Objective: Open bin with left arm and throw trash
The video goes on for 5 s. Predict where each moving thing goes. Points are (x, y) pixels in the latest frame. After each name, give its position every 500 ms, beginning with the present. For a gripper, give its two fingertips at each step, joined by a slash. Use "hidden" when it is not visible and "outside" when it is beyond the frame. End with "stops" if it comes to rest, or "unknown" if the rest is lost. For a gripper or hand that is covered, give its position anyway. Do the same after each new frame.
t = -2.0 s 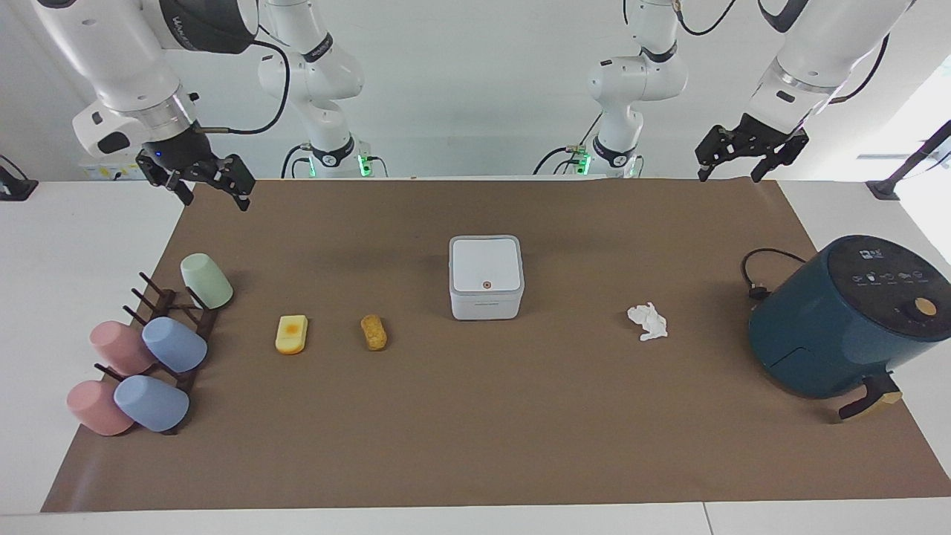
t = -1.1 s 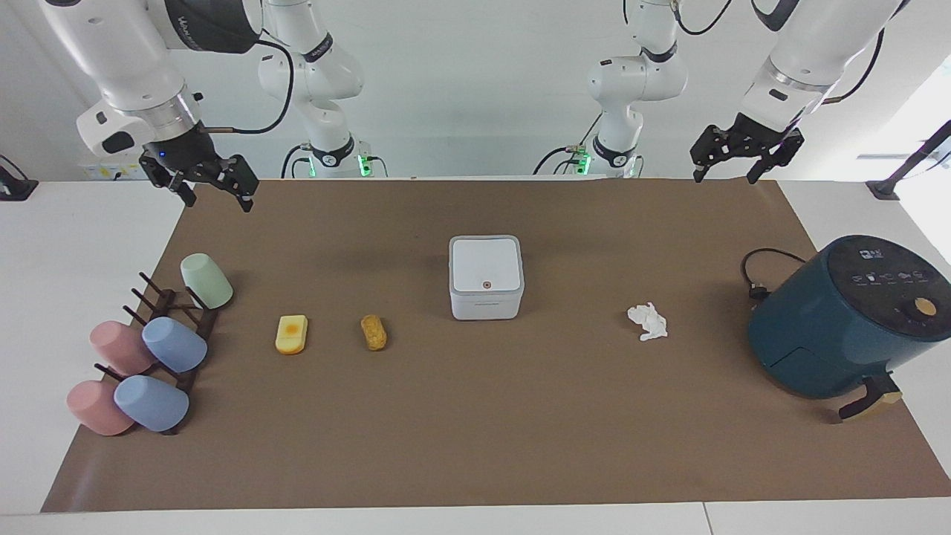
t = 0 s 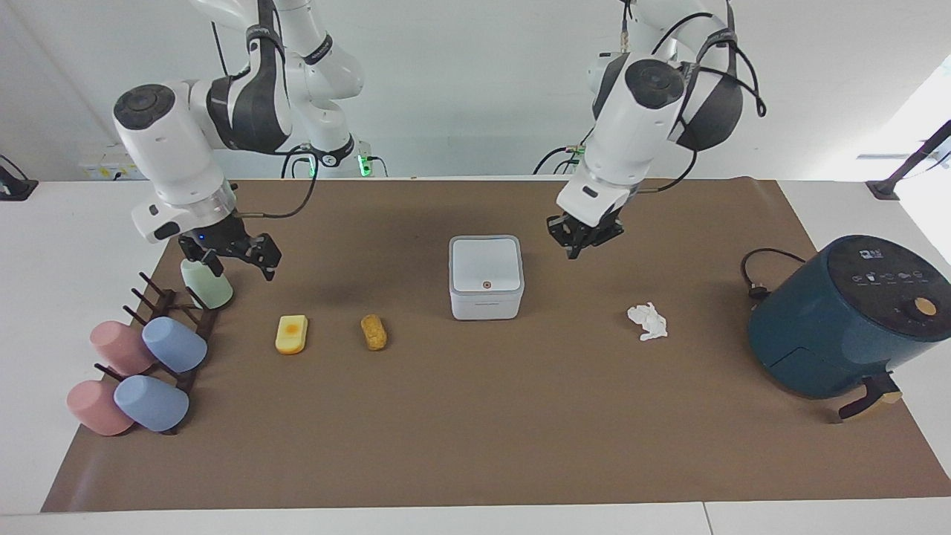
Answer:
yellow bread piece: (291, 333) (291, 333) (291, 333) (291, 333) (290, 334) (291, 322) (300, 275) (362, 262) (432, 260) (477, 254) (484, 255)
robot's left gripper: (574, 255)/(575, 255) (511, 280)/(511, 280) (493, 278)/(493, 278) (487, 281)/(487, 281) (484, 282)/(485, 282) (484, 283)/(484, 283) (484, 281)/(485, 281) (510, 248)/(511, 248) (590, 219)/(591, 219) (636, 229)/(653, 231) (643, 274)/(686, 275)
robot's right gripper: (221, 272)/(269, 276) (248, 311)/(292, 313) (274, 326)/(317, 325) (261, 332)/(304, 328) (285, 335)/(303, 333) (288, 322)/(294, 321) (299, 269)/(305, 269) (363, 257)/(368, 257) (437, 255)/(441, 256) (480, 249)/(485, 249) (473, 249)/(494, 248)

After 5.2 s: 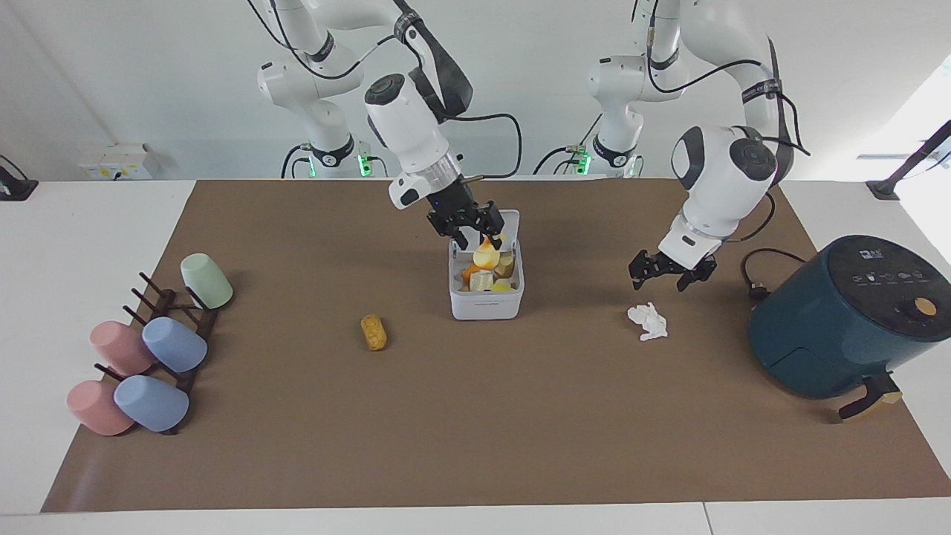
yellow bread piece: (486, 256) (492, 272) (492, 273) stops
golden brown nugget: (373, 331) (373, 331) (373, 331) (373, 331) (373, 333) (373, 332) (362, 301) (353, 266) (388, 255) (437, 252) (473, 258)
crumpled white tissue: (648, 321) (648, 322) (647, 322) (638, 316) (566, 288) (507, 270) (492, 271) (494, 270) (496, 267) stops
robot's left gripper: (638, 289)/(679, 290) (631, 320)/(669, 321) (639, 328)/(658, 328) (650, 323)/(652, 323) (575, 291)/(577, 291) (508, 270)/(510, 270) (497, 275)/(499, 275) (481, 269)/(509, 272) (482, 244)/(525, 248) (563, 237)/(608, 236) (674, 214)/(721, 216)
robot's right gripper: (467, 248)/(497, 248) (459, 246)/(497, 245) (392, 286)/(435, 281) (371, 326)/(411, 311) (352, 345)/(389, 324) (369, 344)/(384, 334) (356, 315)/(373, 308) (341, 271)/(360, 265) (365, 261)/(384, 258) (436, 257)/(454, 256) (470, 263)/(487, 262)

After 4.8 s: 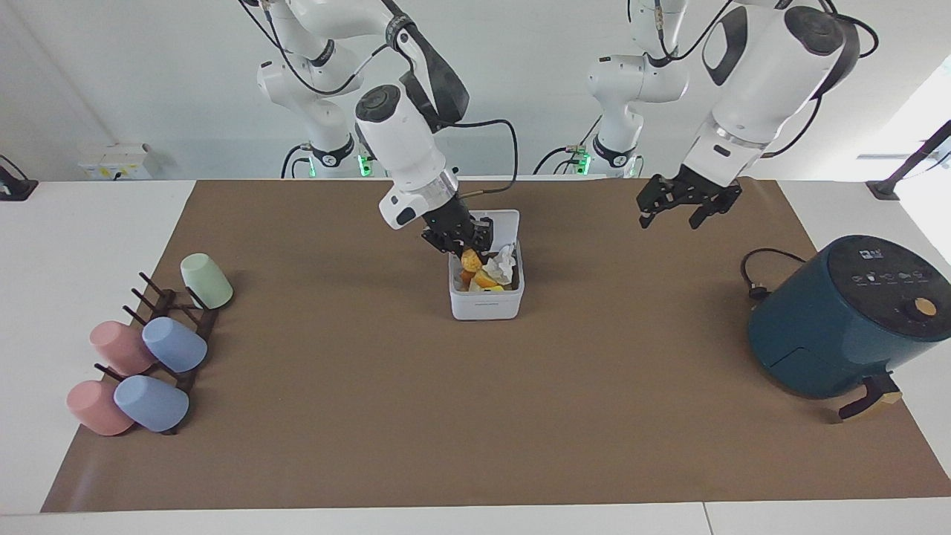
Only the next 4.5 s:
golden brown nugget: (470, 259) (478, 257) (483, 261) (488, 269) stops
robot's left gripper: (647, 225)/(693, 225) (690, 194)/(739, 194) (704, 189)/(754, 187) (693, 195)/(743, 195) stops
robot's right gripper: (467, 263)/(484, 262) (475, 261)/(492, 260) (470, 258)/(502, 257) (452, 265)/(492, 263) (355, 305)/(397, 302) (298, 286)/(345, 286) (251, 242)/(303, 240) (233, 231)/(285, 230) (214, 198)/(267, 201) (206, 189)/(260, 192)

